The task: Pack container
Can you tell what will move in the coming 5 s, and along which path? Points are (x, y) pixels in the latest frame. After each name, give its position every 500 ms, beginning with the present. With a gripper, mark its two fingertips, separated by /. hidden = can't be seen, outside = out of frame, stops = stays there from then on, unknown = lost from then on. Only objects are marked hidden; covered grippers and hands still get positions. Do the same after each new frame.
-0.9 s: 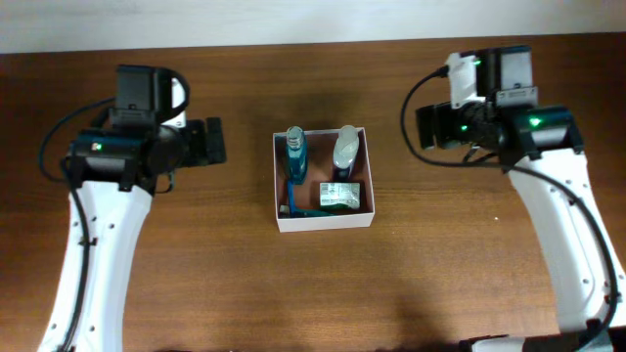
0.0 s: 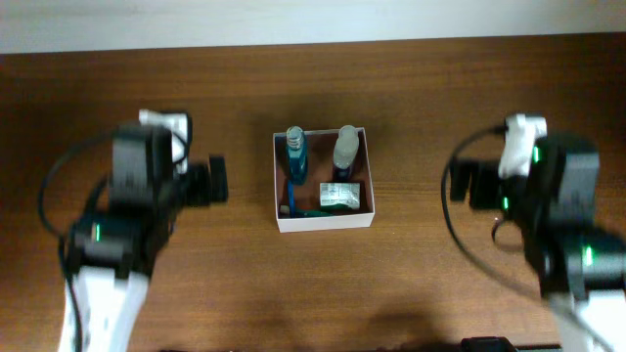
robot's left gripper: (163, 169)/(220, 168) (155, 243)/(213, 242) (155, 243)/(213, 243) (155, 244)/(213, 243) (155, 244)/(213, 243) (155, 244)/(213, 243) (155, 244)/(213, 243) (155, 248)/(210, 246) (165, 223)/(219, 225) stops
robot's right gripper: (453, 168)/(509, 168) (459, 231)/(516, 230) (458, 233)/(515, 232) (443, 224)/(499, 215) (430, 218)/(481, 208) stops

